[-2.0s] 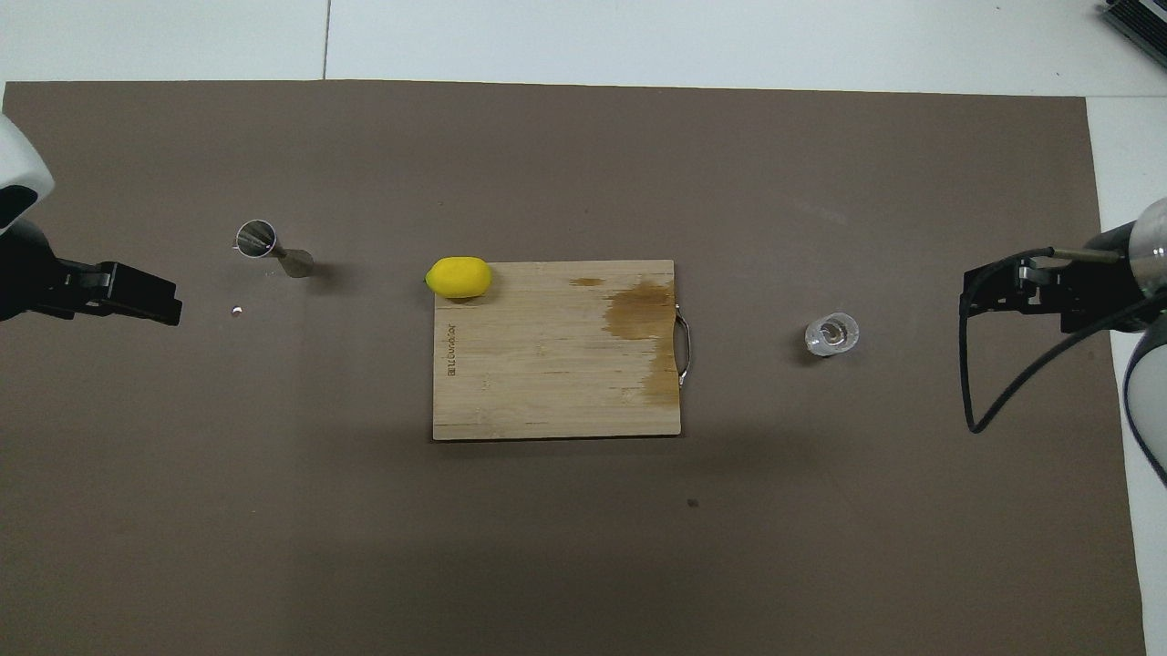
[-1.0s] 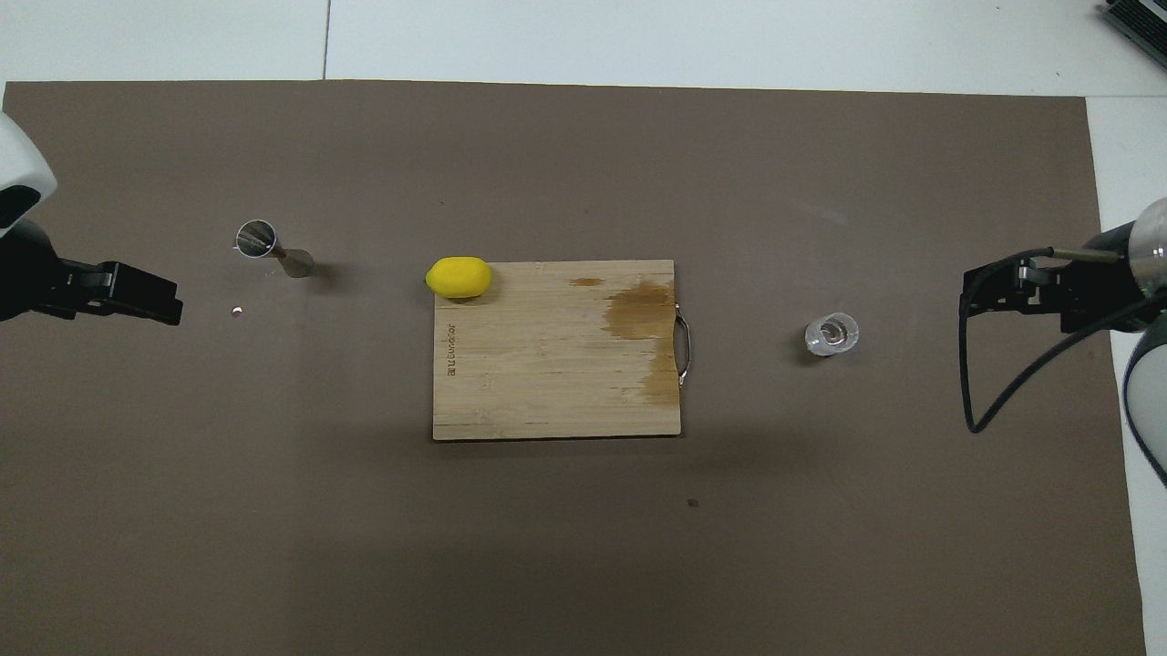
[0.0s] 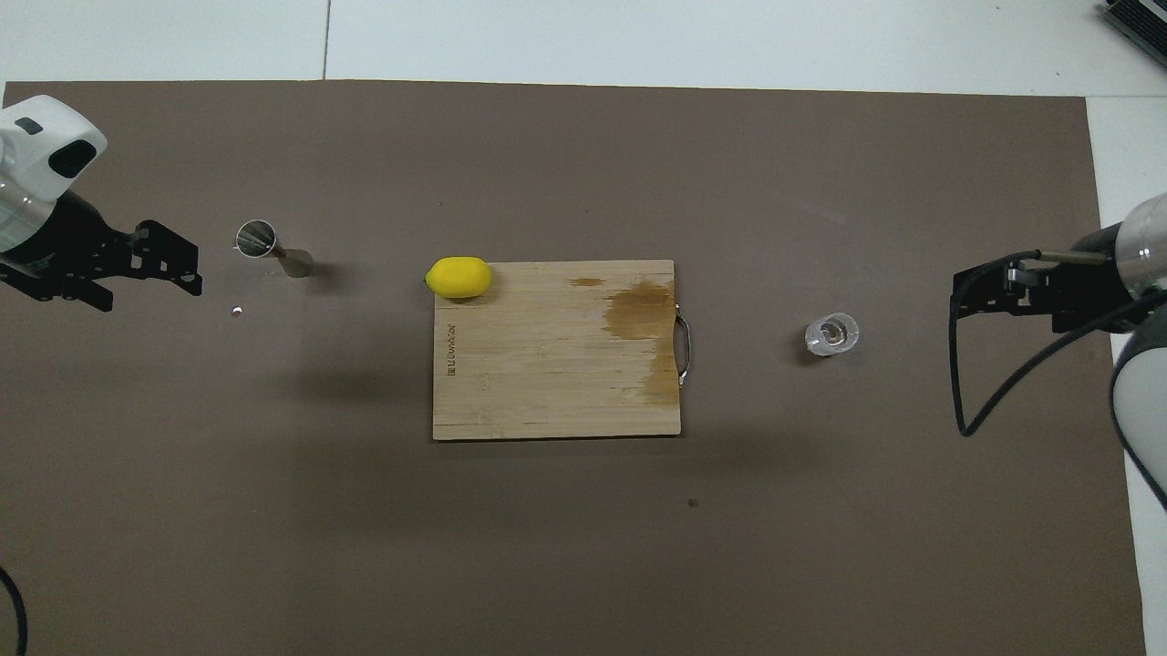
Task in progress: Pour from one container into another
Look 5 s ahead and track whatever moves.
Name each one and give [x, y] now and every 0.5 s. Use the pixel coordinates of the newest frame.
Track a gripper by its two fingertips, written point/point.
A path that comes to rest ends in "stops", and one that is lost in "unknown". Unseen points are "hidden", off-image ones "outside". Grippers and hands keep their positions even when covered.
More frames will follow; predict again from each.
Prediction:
metal jigger: [272, 250] [272, 250] [272, 250] [272, 250] [272, 250] [272, 250] [272, 250] [272, 250] [272, 250] [274, 250] [297, 240]
robot's left gripper: [191, 285]/[106, 300] [220, 247]/[168, 311] [249, 216]/[232, 291] [254, 190]/[265, 262] [217, 180]/[250, 235] [216, 204]/[249, 257] [226, 207]/[260, 262] [232, 211]/[266, 265] [242, 215]/[273, 263] [251, 220]/[272, 254] [266, 218]/[284, 247]

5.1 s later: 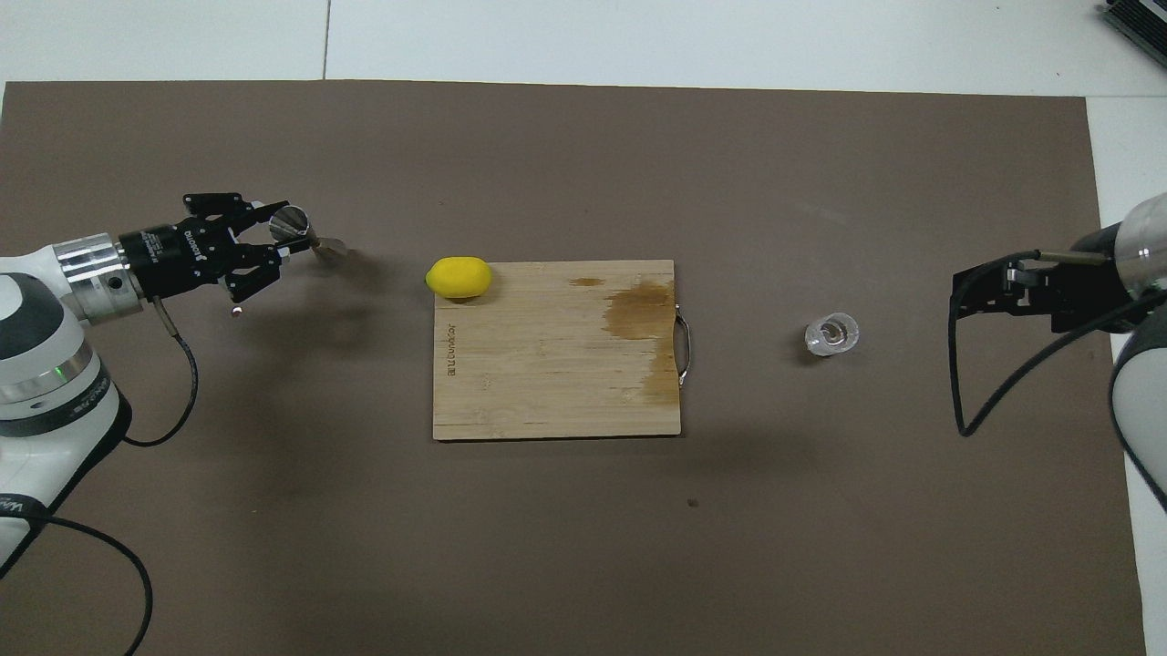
metal jigger: [306, 235] [414, 212] [547, 236] [617, 281] [639, 297] [646, 304] stops
robot's left gripper: [285, 207]/[302, 236] [398, 176]/[413, 209] [550, 207]/[570, 240] [609, 255]/[630, 286] [635, 275]/[656, 307] [641, 279]/[662, 310] [637, 277]/[658, 308] [621, 262]/[657, 322] [618, 227]/[651, 300] [495, 163]/[507, 243] [413, 190]/[388, 261]
robot's right gripper: [1051, 321]/[956, 308] [1051, 321]/[956, 308] [1052, 321]/[956, 308] [1052, 321]/[956, 308] [1051, 320]/[956, 307] [1034, 309]/[944, 285] [962, 319]/[888, 277] [922, 346]/[872, 287] [900, 348]/[867, 285] [897, 349]/[875, 284] [888, 351]/[877, 288]

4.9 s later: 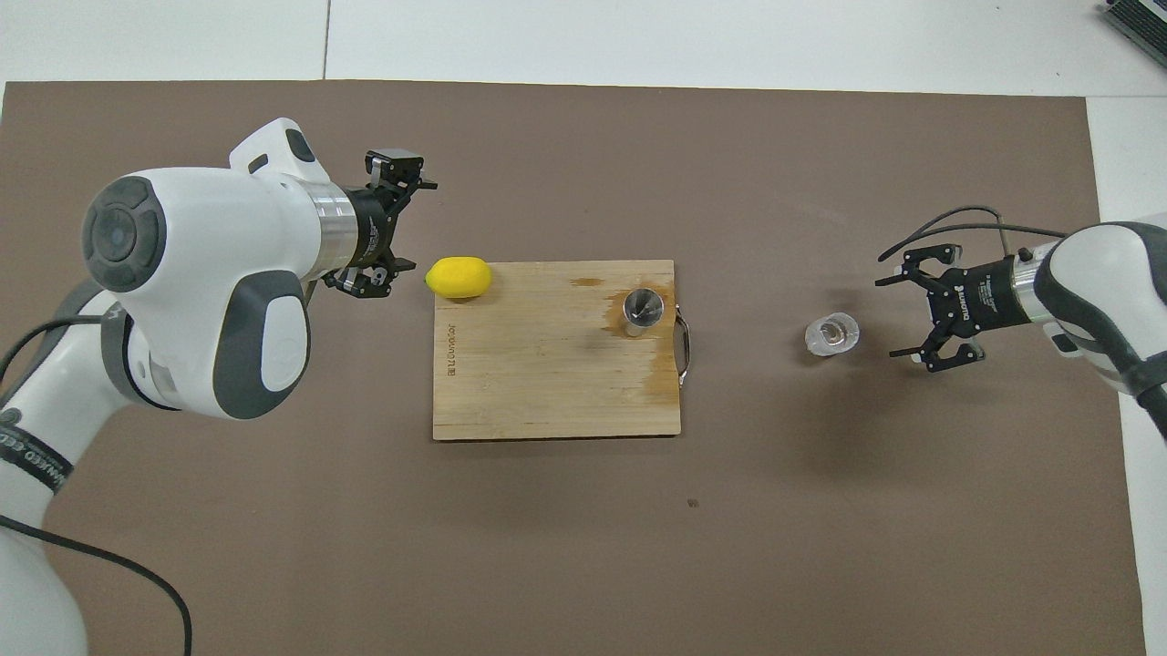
small clear glass: [831, 335] [831, 335] [831, 335] [831, 335] [831, 335] [830, 332] [815, 310] [763, 278] [729, 253] [696, 265] [679, 273]
robot's left gripper: [429, 182]/[412, 256] [347, 218]/[297, 275] [264, 257]/[186, 280] [209, 298]/[114, 301] [178, 301]/[80, 305] [157, 322]/[53, 323] stops
robot's right gripper: [890, 350]/[876, 287] [877, 360]/[867, 298] [858, 370]/[845, 309] [844, 366]/[831, 305] [833, 362]/[821, 303] [821, 350]/[815, 317] [805, 330]/[802, 296] [749, 303]/[749, 267] [720, 279]/[719, 241] [701, 287]/[693, 248] [690, 289]/[677, 252]

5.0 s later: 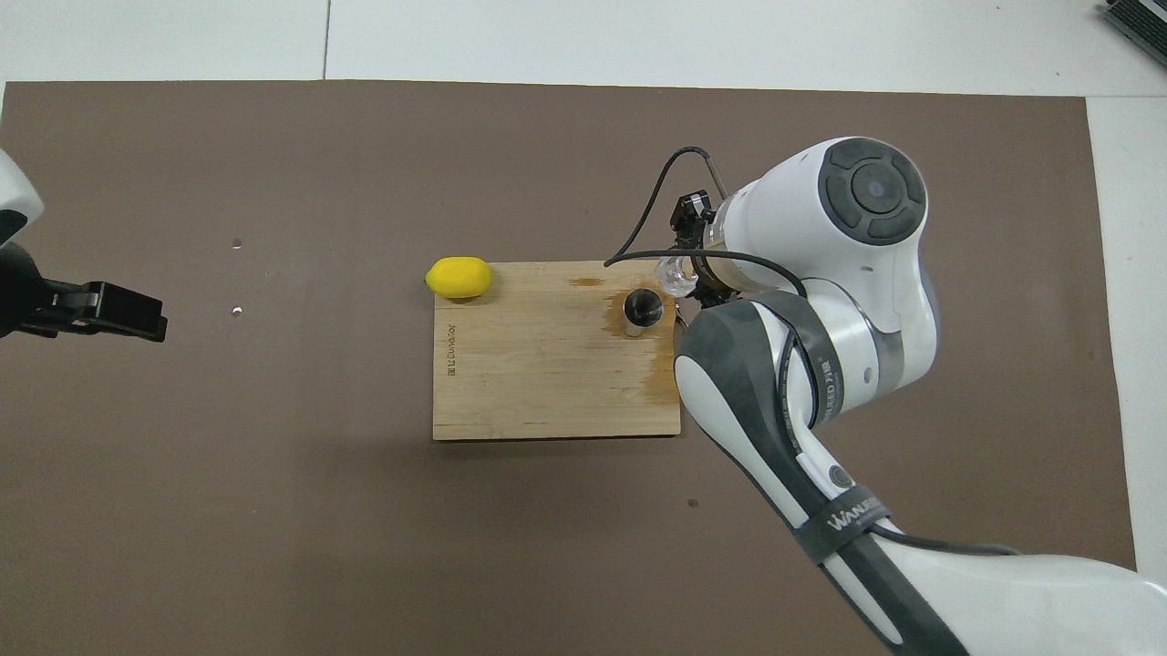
small clear glass: [678, 273] [677, 273] hidden hidden hidden hidden [768, 261] [814, 272] [832, 297] [827, 317] [824, 327]
robot's right gripper: [690, 289]/[677, 252] [690, 286]/[674, 250] [689, 293]/[669, 260] [690, 297]/[667, 266] [693, 297]/[671, 265] [709, 293]/[692, 258] [753, 285]/[742, 248] [814, 292]/[808, 256] [826, 320]/[819, 286] [817, 335]/[810, 303] [816, 344]/[809, 312]

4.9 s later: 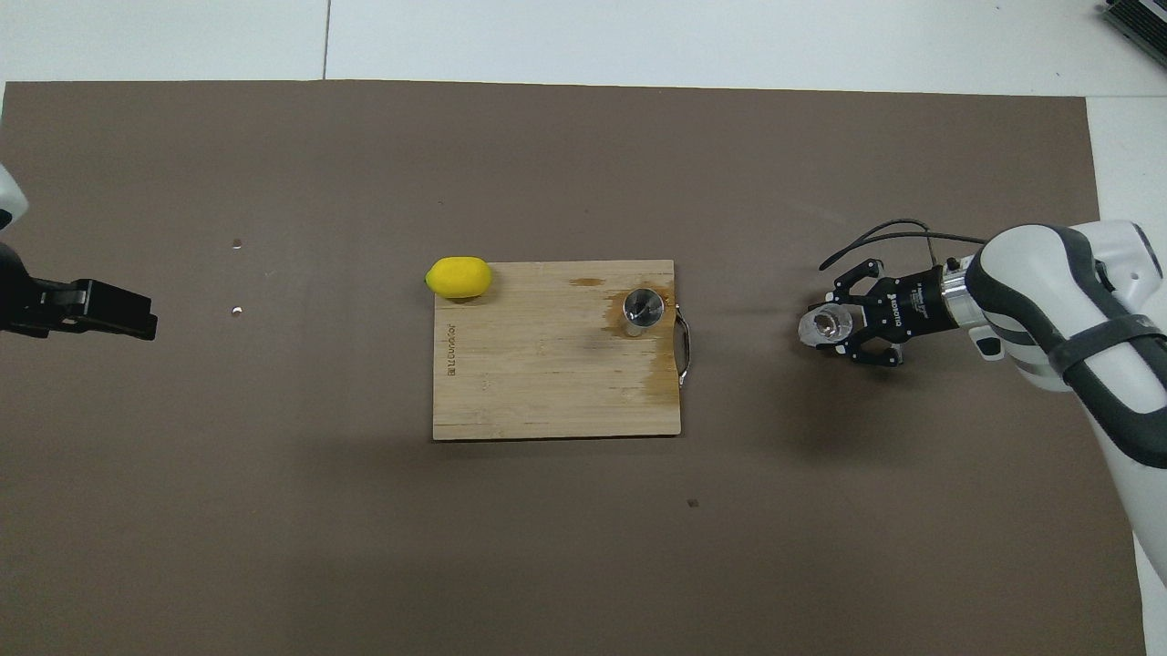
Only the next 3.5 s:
robot's right gripper: [816, 344]/[809, 312] [821, 346]/[812, 302] [876, 338]/[855, 272] [919, 332]/[870, 280] [978, 323]/[901, 290] [1033, 303]/[941, 274] [1058, 317]/[963, 294] [1054, 325]/[957, 315]

